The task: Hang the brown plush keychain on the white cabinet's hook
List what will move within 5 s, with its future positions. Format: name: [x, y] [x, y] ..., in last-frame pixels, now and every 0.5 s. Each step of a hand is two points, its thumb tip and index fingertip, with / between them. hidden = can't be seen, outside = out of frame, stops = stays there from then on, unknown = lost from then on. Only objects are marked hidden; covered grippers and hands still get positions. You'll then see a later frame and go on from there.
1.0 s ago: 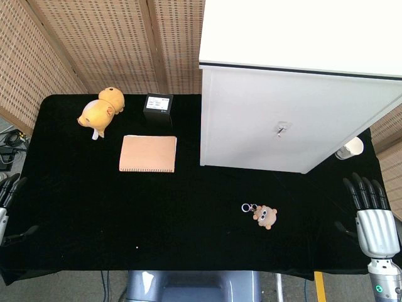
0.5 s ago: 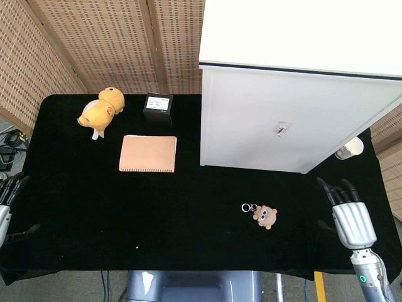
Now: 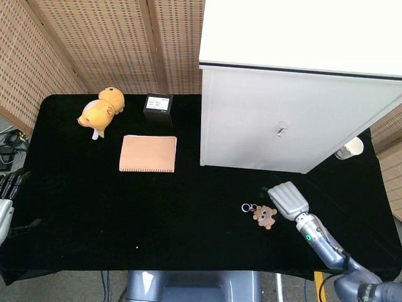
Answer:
brown plush keychain: [264, 215] [264, 215] [264, 215] [264, 215] [264, 215] [264, 215] [263, 215] [263, 215] [257, 214] [252, 209] [250, 189]
right robot hand: [272, 216]/[261, 196] [245, 208]/[239, 196] [244, 209]/[238, 200] [244, 209]/[239, 202] [244, 209]/[239, 203] [244, 209]/[240, 203] [243, 208]/[239, 203] [243, 208]/[240, 203] [242, 209]/[238, 202] [242, 201]/[239, 193] [255, 181]/[252, 174]

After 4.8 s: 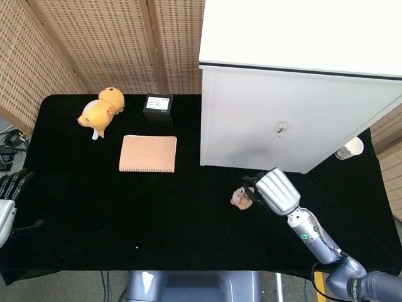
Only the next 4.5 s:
brown plush keychain: [242, 198] [262, 176] [279, 166] [267, 161] [273, 157] [277, 152] [273, 151] [269, 151] stops
right robot hand: [246, 189]/[243, 182] [268, 169]/[266, 162] [285, 155]/[283, 148] [276, 148]/[268, 141] [278, 144]/[272, 137] [280, 140]/[275, 133] [280, 140]/[275, 133] [281, 142]/[276, 133] [294, 158]/[287, 143] [319, 184]/[317, 155]

